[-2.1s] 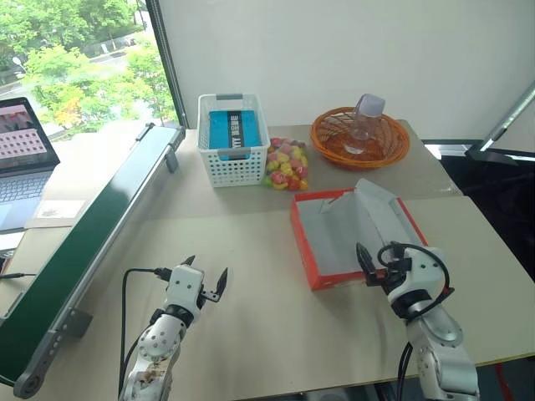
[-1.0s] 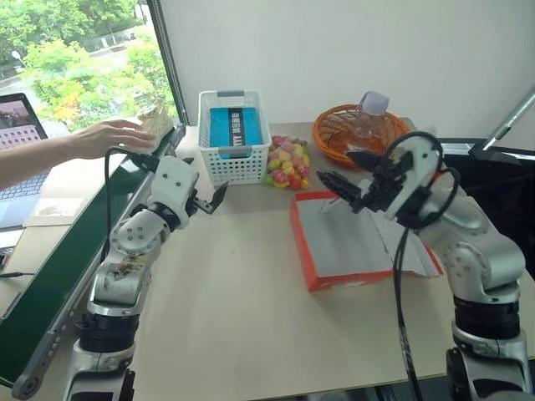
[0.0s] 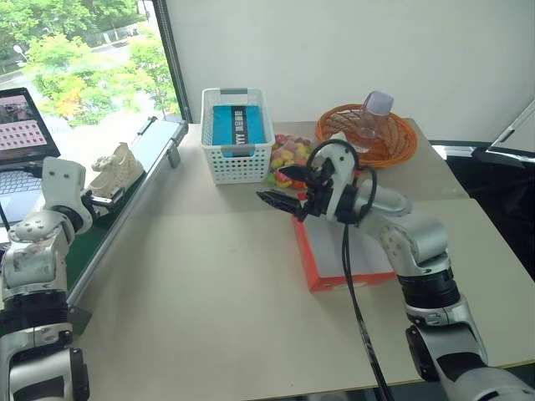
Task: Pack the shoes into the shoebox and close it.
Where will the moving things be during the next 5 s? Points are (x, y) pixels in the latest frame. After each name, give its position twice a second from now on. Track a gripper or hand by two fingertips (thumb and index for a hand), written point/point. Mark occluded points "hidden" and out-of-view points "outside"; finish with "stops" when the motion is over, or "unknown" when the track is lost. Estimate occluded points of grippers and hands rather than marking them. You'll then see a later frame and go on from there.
cream knitted shoe: (114, 174) (104, 184) (144, 144) (254, 97) (306, 105) (314, 110) (324, 132) (345, 163) (355, 216) (360, 234) (352, 239)
left gripper: (88, 174)/(125, 189) (104, 179)/(134, 189) (139, 141)/(162, 148) (247, 103)/(272, 107) (299, 115)/(322, 121) (309, 121)/(332, 129) (296, 142)/(316, 156) (273, 174)/(288, 195) (279, 198)/(293, 221) (277, 203)/(292, 226) (277, 203)/(292, 226)
right gripper: (257, 193)/(278, 170) (262, 190)/(285, 168) (274, 166)/(294, 154) (309, 86)/(316, 104) (314, 93)/(320, 109) (318, 101)/(323, 112) (333, 114)/(336, 120) (354, 130)/(357, 134) (348, 185)/(352, 187) (345, 206)/(349, 210) (334, 218)/(341, 210)

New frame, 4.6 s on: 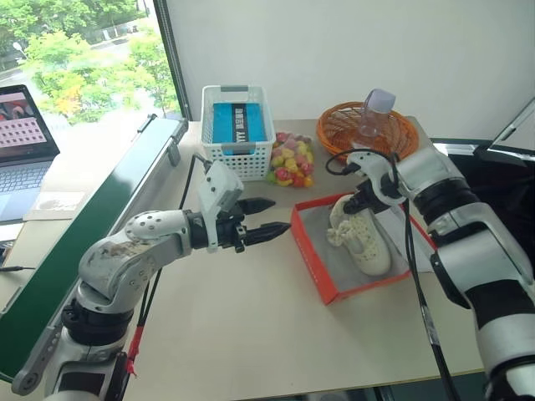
cream knitted shoe: (361, 235) (349, 240) (344, 242) stops
cream knitted shoe: hidden hidden (27, 107) (91, 122) (147, 148) (126, 174) (113, 191) (155, 151) (248, 91) (299, 96) (316, 113)
left gripper: (276, 202)/(291, 226) (277, 203)/(293, 226) (279, 203)/(294, 226) (236, 192)/(255, 209) (162, 182)/(190, 194) (110, 192)/(144, 203) (103, 206)/(132, 214) (148, 174)/(171, 178) (235, 123)/(259, 125) (282, 128)/(306, 132) (286, 136)/(317, 150)
right gripper: (344, 208)/(348, 211) (332, 220)/(339, 210) (321, 217)/(336, 203) (296, 196)/(316, 177) (268, 185)/(288, 161) (259, 194)/(278, 168) (263, 192)/(282, 167) (271, 149)/(287, 140) (290, 82)/(302, 103) (314, 81)/(323, 103) (321, 103)/(325, 111)
human hand: outside outside (23, 135)/(21, 79) (59, 142)/(66, 99) (94, 148)/(111, 118) outside outside outside outside outside outside

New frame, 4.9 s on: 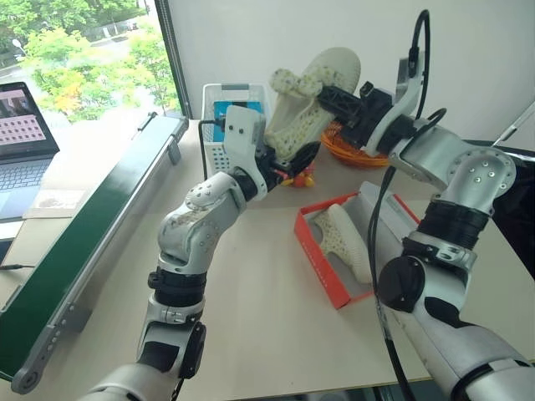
cream knitted shoe: (344, 242) (344, 242) (344, 242) (350, 246) (364, 253) (373, 259) (377, 262) (362, 253) (365, 252) stops
cream knitted shoe: (312, 102) (331, 156) (349, 211) (351, 235) (358, 259) (368, 267) (370, 271) (351, 263) (354, 262) (358, 263) (359, 263)
red shoebox: (364, 246) (364, 246) (364, 246) (368, 248) (377, 253) (382, 258) (383, 261) (369, 255) (371, 254) (375, 255) (376, 254)
left gripper: (289, 130)/(321, 143) (275, 160)/(303, 180) (262, 190)/(286, 218) (260, 197)/(283, 227) (263, 206)/(283, 238) (268, 207)/(287, 240) (272, 208)/(291, 242) (276, 210)/(293, 245) (282, 213)/(297, 248) (286, 215)/(300, 252) (300, 218)/(311, 256)
right gripper: (318, 93)/(323, 102) (330, 144)/(335, 147) (341, 195)/(347, 192) (342, 218)/(347, 215) (347, 243)/(351, 239) (350, 254)/(354, 249) (349, 260)/(353, 255) (333, 250)/(340, 242) (331, 243)/(349, 225) (385, 223)/(408, 207) (458, 243)/(484, 236)

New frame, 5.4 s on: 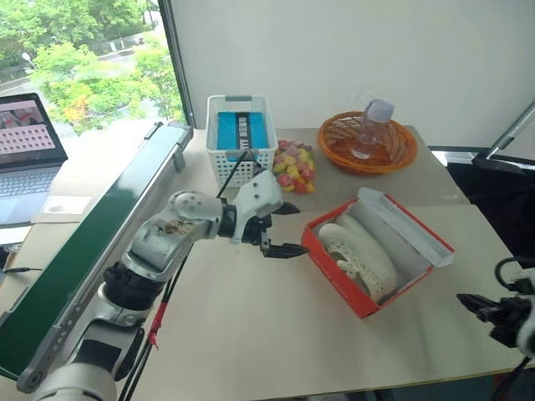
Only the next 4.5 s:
red shoebox: (372, 252) (369, 251) (370, 243) (358, 251) (358, 252) (360, 256) (362, 256) (366, 255) (363, 254) (359, 252)
left gripper: (300, 211)/(309, 250) (288, 207)/(300, 246) (282, 206)/(295, 244) (285, 201)/(296, 240) (286, 200)/(297, 239) (280, 203)/(294, 241) (278, 205)/(291, 242) (265, 210)/(281, 240) (218, 218)/(246, 236) (191, 239)/(224, 249)
right gripper: (456, 295)/(473, 300) (433, 278)/(443, 280) (424, 246)/(431, 245) (410, 208)/(417, 207) (347, 224)/(355, 222) (335, 242)/(341, 239) (354, 234)/(366, 225) (410, 228)/(438, 212) (466, 258)/(505, 260) (416, 279)/(452, 285)

